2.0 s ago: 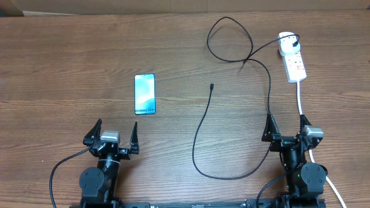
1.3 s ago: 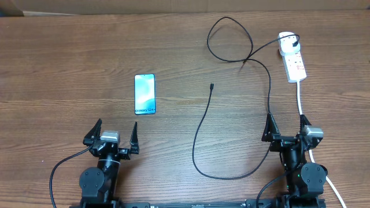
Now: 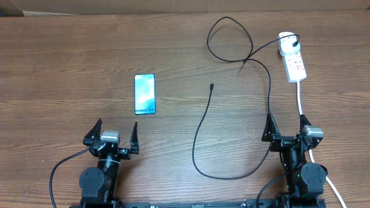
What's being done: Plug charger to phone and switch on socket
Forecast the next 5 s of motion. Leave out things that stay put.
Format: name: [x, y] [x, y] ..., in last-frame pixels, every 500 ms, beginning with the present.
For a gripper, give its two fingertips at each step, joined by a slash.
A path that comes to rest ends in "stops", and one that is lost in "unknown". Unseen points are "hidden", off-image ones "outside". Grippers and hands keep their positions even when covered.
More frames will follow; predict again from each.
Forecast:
robot's left gripper: [102, 121]/[133, 123] [102, 121]/[133, 123] [102, 121]/[133, 123] [111, 116]/[139, 121] [107, 111]/[139, 121] [89, 113]/[127, 122] [97, 95]/[132, 100] [98, 101]/[129, 93] [114, 106]/[141, 95] [124, 105]/[147, 94] [131, 98]/[156, 91]

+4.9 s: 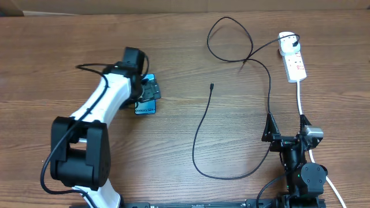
blue-screen smartphone: [145, 94] [145, 94] [145, 94] [145, 94] [145, 94] [146, 94] [146, 94] [146, 94] [148, 95] [157, 99] [167, 103]
robot's left gripper: [130, 102]/[155, 94] [127, 93]/[152, 86] [132, 99]/[157, 95] [133, 96]/[158, 94] [134, 97]/[158, 94] [137, 96]/[155, 95] [138, 96]/[154, 95] [139, 96]/[155, 95] [140, 98]/[156, 97] [149, 105]/[164, 102] [162, 107]/[176, 102]

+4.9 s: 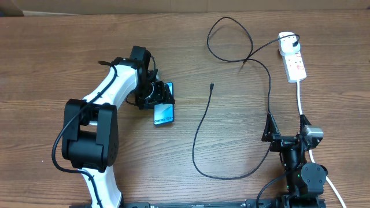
blue-screen smartphone: [164, 103] [179, 102] [193, 91] [196, 80] [198, 70] [199, 68] [199, 68] [196, 67] stops
robot's left gripper: [158, 107]/[173, 102] [175, 107]/[187, 98] [190, 97]/[197, 84] [195, 86]/[199, 69] [197, 78]/[200, 60] [197, 76]/[200, 58] [198, 77]/[200, 58] [194, 75]/[196, 57] stops
robot's right gripper: [269, 115]/[299, 116] [269, 115]/[299, 116] [269, 115]/[299, 116] [269, 115]/[299, 116] [269, 115]/[299, 116] [269, 115]/[299, 116] [269, 115]/[299, 116] [258, 118]/[284, 114] [250, 129]/[266, 114] [256, 118]/[279, 106] [243, 91]/[270, 92]

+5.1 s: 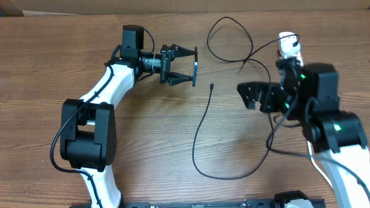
robot's left gripper: [194, 75]/[196, 56] [194, 75]/[196, 56] [194, 75]/[196, 56] [194, 75]/[196, 56] [194, 75]/[196, 56] [195, 75]/[197, 56] [196, 75]/[198, 56] [196, 75]/[198, 56] [196, 75]/[198, 56] [196, 77]/[198, 49] [198, 69]/[201, 43]
robot's right gripper: [238, 87]/[265, 87] [213, 84]/[237, 83] [187, 85]/[214, 82] [189, 70]/[215, 70] [189, 71]/[207, 73] [191, 69]/[208, 71] [189, 72]/[202, 72] [192, 73]/[199, 73] [196, 73]/[198, 73] [197, 73]/[197, 73] [201, 68]/[201, 68]

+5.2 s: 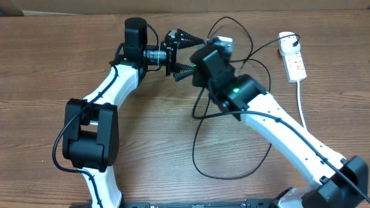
blue-screen smartphone: hidden [231, 53] [223, 46] [216, 39] [209, 32] [201, 35] [201, 35] [205, 36] [205, 36] [203, 36] [201, 36]
robot's left gripper: [198, 68]/[201, 43] [194, 54]/[197, 37] [194, 43]/[197, 31] [197, 41]/[199, 23] [200, 41]/[199, 21] [202, 40]/[200, 22] [202, 38]/[201, 23] [202, 36]/[201, 25] [202, 35]/[201, 27] stops
robot's right gripper: [209, 67]/[209, 67] [231, 57]/[231, 57] [232, 42]/[232, 42] [223, 32]/[223, 32] [209, 38]/[209, 38] [198, 40]/[198, 40] [199, 41]/[199, 41] [202, 42]/[202, 42] [202, 42]/[202, 42] [199, 44]/[199, 44] [199, 43]/[199, 43]

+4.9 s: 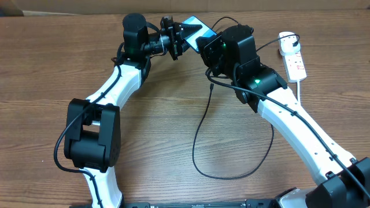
blue-screen smartphone: [202, 36] [199, 36] [196, 38] [191, 40] [188, 40] [187, 37] [186, 45] [175, 48] [171, 50] stops
robot's left gripper: [202, 33]/[201, 29] [202, 32]/[201, 31] [201, 32]/[201, 31] [198, 36]/[198, 36] [188, 36]/[188, 36] [194, 33]/[194, 33] [191, 42]/[191, 42] [178, 44]/[178, 44] [173, 47]/[173, 47] stops
robot's right gripper: [199, 43]/[199, 43] [199, 42]/[200, 45] [193, 37]/[203, 55] [196, 42]/[216, 59] [244, 86]/[273, 95] [237, 92]/[265, 98] [232, 89]/[256, 94] [215, 89]/[236, 90] [214, 88]/[230, 89] [210, 84]/[223, 85] [210, 91]/[221, 91]

